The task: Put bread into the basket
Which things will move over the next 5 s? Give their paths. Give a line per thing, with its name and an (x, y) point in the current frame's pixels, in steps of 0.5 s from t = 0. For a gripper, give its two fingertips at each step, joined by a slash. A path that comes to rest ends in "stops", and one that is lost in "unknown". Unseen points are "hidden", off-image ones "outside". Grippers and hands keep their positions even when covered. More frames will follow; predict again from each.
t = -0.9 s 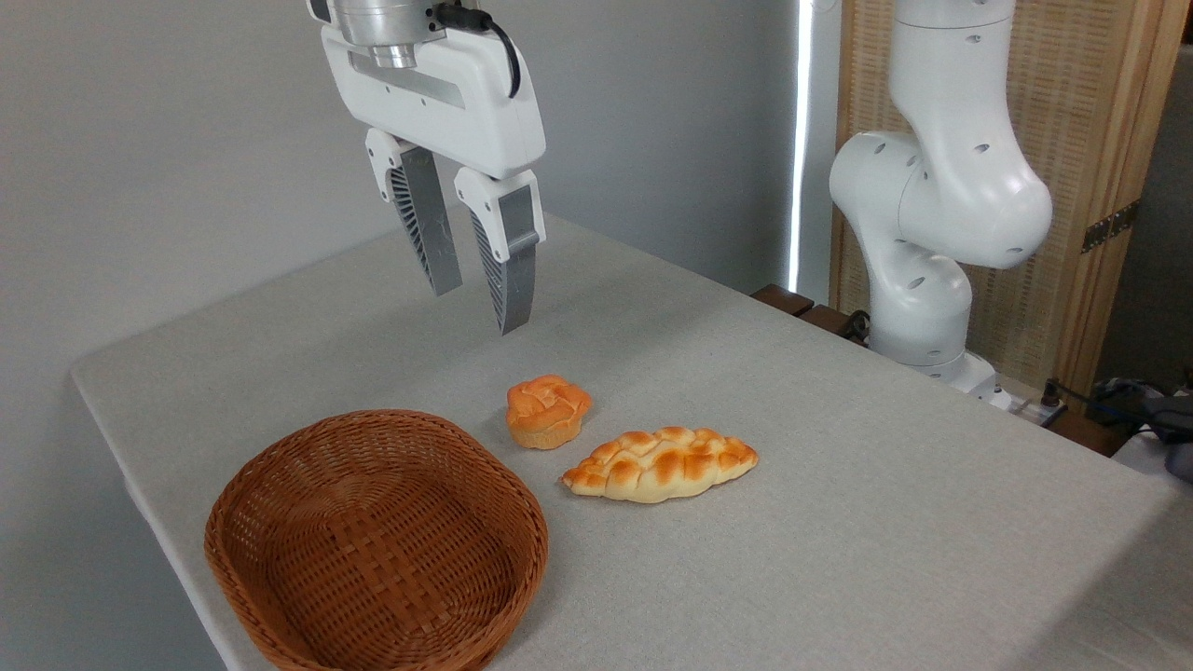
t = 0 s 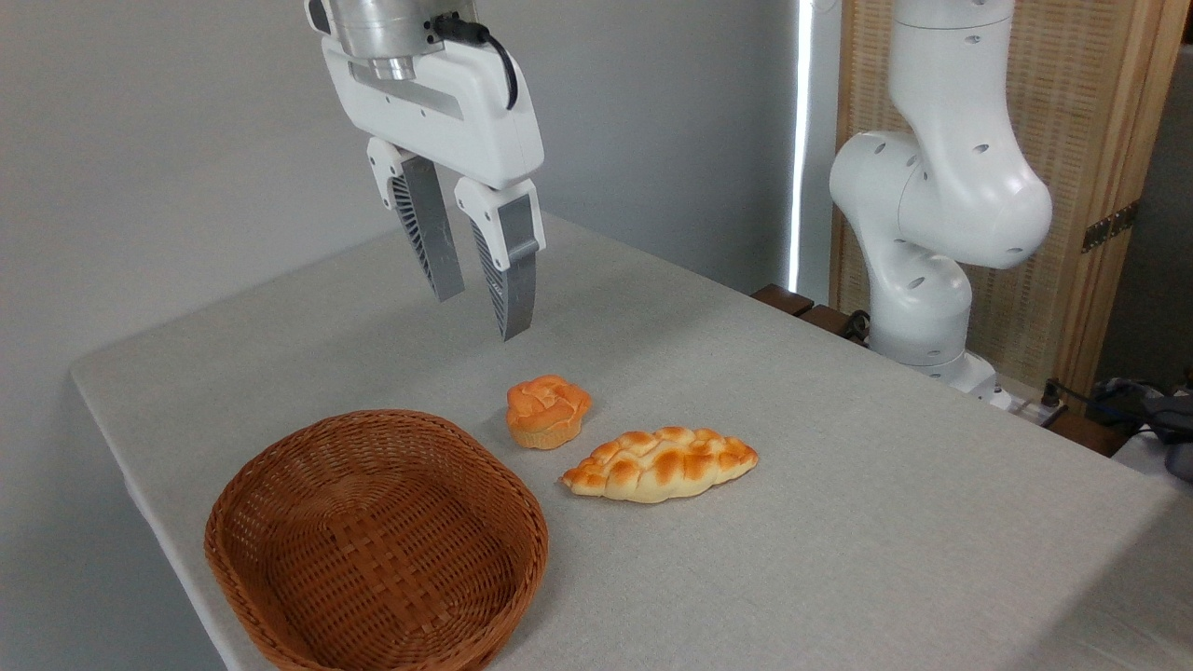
small round orange bread roll: (548, 412) (548, 412) (548, 412) (548, 412) (548, 412) (548, 412) (546, 408) (546, 408) (497, 384) (448, 361) (382, 427)
white robot gripper with gray fingers: (449, 296)/(513, 337) (499, 291)/(549, 332) (525, 307)/(557, 351) (532, 336)/(551, 381) (537, 366)/(547, 408) (541, 395)/(544, 432) (541, 403)/(544, 431) (541, 404)/(542, 429) (488, 380)/(497, 401) (436, 355)/(451, 373) (372, 419)/(382, 440)

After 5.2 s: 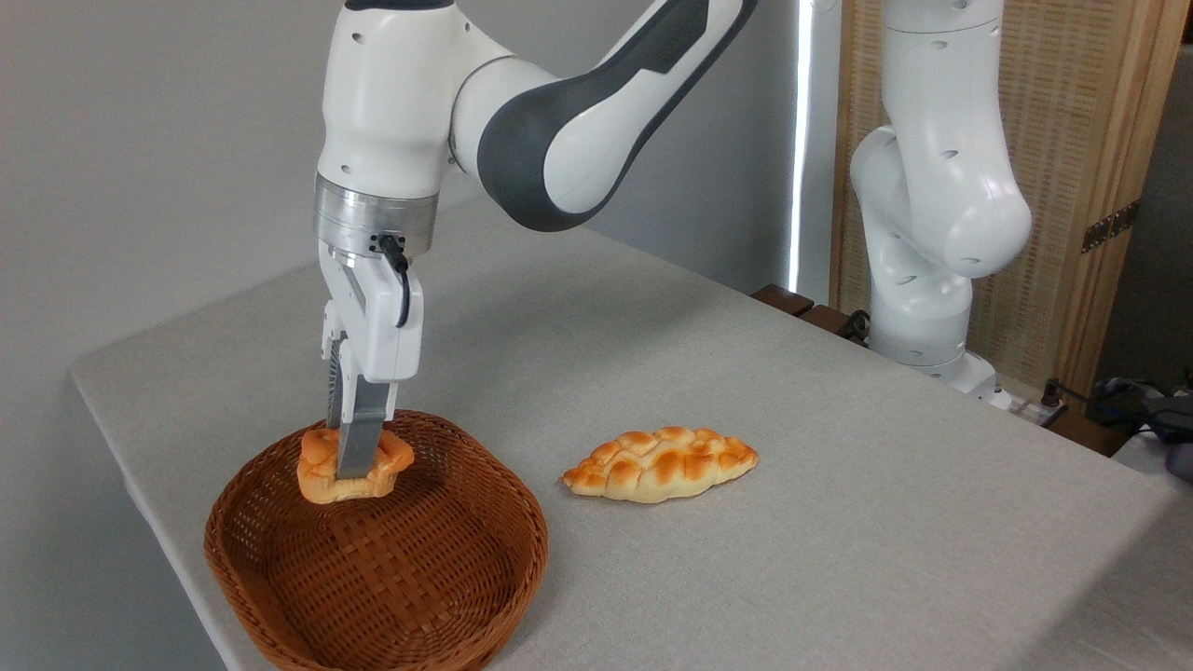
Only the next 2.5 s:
small round orange bread roll: (354, 462) (357, 510) (364, 462) stops
white robot gripper with gray fingers: (345, 453)/(352, 477) (335, 430)/(354, 483) (315, 390)/(345, 445) (384, 313)/(432, 365) (434, 300)/(503, 335) (442, 306)/(507, 337)

